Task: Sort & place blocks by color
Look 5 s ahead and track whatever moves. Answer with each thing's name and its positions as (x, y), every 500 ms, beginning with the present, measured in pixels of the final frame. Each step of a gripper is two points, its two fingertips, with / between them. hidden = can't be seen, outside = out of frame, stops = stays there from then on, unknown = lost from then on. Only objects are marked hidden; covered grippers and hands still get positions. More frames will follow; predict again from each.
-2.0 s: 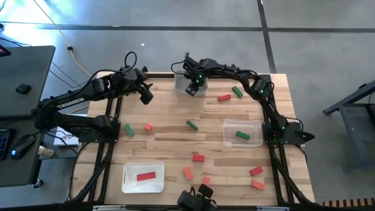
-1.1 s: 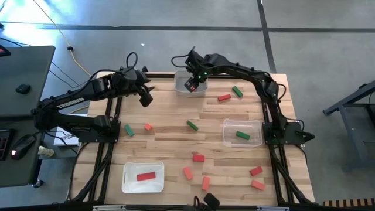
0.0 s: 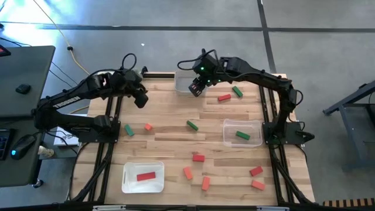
robot's left gripper: (143, 87)/(147, 91) (140, 101)/(144, 105) (138, 113)/(142, 116) (136, 121)/(140, 125) (134, 126)/(138, 130) (128, 129)/(134, 130) (130, 128)/(136, 129) (135, 125)/(137, 131) (134, 131)/(134, 137) (143, 124)/(142, 130) (131, 121)/(127, 126)
robot's right gripper: (194, 84)/(198, 79) (201, 75)/(206, 70) (205, 68)/(210, 64) (206, 67)/(211, 63) (205, 69)/(209, 65) (205, 70)/(209, 66) (204, 71)/(208, 66) (204, 73)/(207, 68) (203, 73)/(207, 69) (203, 73)/(207, 69) (202, 76)/(206, 71)

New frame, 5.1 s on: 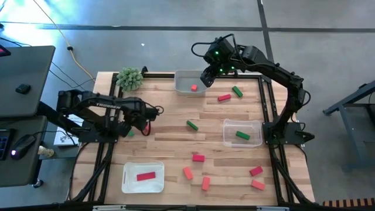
green block: (129, 130) (129, 130) (129, 130) (129, 130) (129, 130) (142, 125) (155, 120) (168, 113) (178, 102) (184, 88) (183, 85)
robot's left gripper: (130, 122)/(126, 126) (132, 126)/(128, 130) (130, 128)/(125, 132) (132, 128)/(128, 132) (131, 130)/(130, 131) (140, 127)/(139, 130) (152, 120)/(151, 123) (169, 113)/(169, 116) (179, 100)/(179, 102) (182, 83)/(183, 86) (182, 81)/(183, 83)
robot's right gripper: (202, 76)/(206, 71) (202, 76)/(206, 71) (202, 76)/(206, 71) (202, 76)/(206, 71) (202, 76)/(206, 71) (202, 76)/(205, 72) (199, 82)/(202, 77) (196, 90)/(199, 85) (192, 95)/(196, 87) (191, 91)/(195, 83) (183, 91)/(188, 82)

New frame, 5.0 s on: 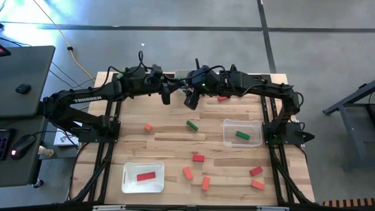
green block: (183, 85) (183, 84) hidden hidden hidden hidden hidden hidden (239, 130) stops
robot's left gripper: (182, 81)/(183, 83) (182, 80)/(183, 82) (182, 81)/(183, 84) (182, 82)/(183, 85) (182, 89)/(183, 92) (181, 90)/(182, 93) (180, 93)/(181, 96) (180, 104)/(181, 107) (181, 117)/(181, 120) (180, 121)/(180, 124) (180, 120)/(181, 123)
robot's right gripper: (183, 91)/(188, 82) (184, 85)/(184, 84) (189, 89)/(190, 88) (207, 99)/(208, 98) (214, 105)/(215, 104) (227, 119)/(228, 118) (233, 128)/(234, 128) (238, 136)/(239, 135) (242, 136)/(243, 135) (241, 136)/(244, 133) (240, 134)/(244, 131)

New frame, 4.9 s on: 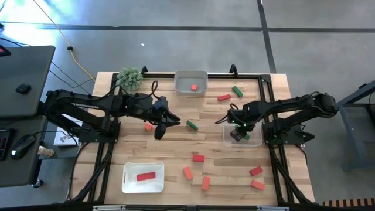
robot's left gripper: (180, 120)/(181, 123) (181, 120)/(181, 123) (181, 120)/(181, 123) (181, 120)/(181, 123) (181, 120)/(181, 123) (181, 120)/(181, 123) (181, 120)/(181, 123) (181, 120)/(181, 123) (181, 120)/(181, 123) (181, 114)/(181, 117) (176, 106)/(177, 109)
robot's right gripper: (241, 135)/(244, 132) (239, 137)/(242, 134) (243, 152)/(247, 149) (251, 172)/(256, 166) (255, 184)/(259, 178) (257, 187)/(260, 180) (257, 189)/(260, 182) (258, 188)/(261, 182) (260, 190)/(262, 187) (247, 200)/(249, 197) (218, 185)/(221, 183)

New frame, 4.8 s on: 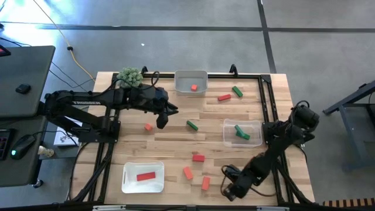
long orange block: hidden hidden (194, 141) (189, 113) (190, 89) (193, 73) (191, 78) (193, 84) (196, 86) (197, 87) (199, 90)
robot's left gripper: (178, 109)/(178, 112) (173, 102)/(174, 105) (171, 92)/(172, 95) (168, 86)/(169, 88) (165, 81)/(167, 83) (163, 77)/(164, 79) stops
robot's right gripper: (230, 193)/(233, 190) (204, 169)/(206, 167) (192, 142)/(194, 140) (189, 117)/(190, 115) (190, 93)/(191, 91) (192, 73)/(193, 71) (190, 82)/(192, 80) (194, 88)/(195, 86) (196, 89)/(197, 87) (196, 89)/(198, 85) (193, 82)/(196, 77)

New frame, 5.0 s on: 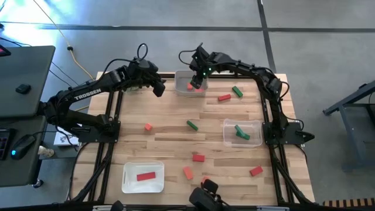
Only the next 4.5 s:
robot's left gripper: (161, 76)/(165, 81) (165, 79)/(169, 85) (169, 86)/(172, 93) (174, 95)/(175, 102) (175, 102)/(176, 109) (174, 105)/(174, 113) (162, 107)/(165, 113) (161, 112)/(165, 118) (183, 117)/(185, 123) (198, 132)/(199, 140)
robot's right gripper: (193, 82)/(196, 77) (192, 70)/(195, 65) (197, 78)/(201, 73) (194, 86)/(198, 80) (198, 103)/(202, 97) (210, 112)/(213, 105) (213, 113)/(216, 106) (225, 105)/(229, 97) (231, 107)/(235, 100) (232, 108)/(236, 102)

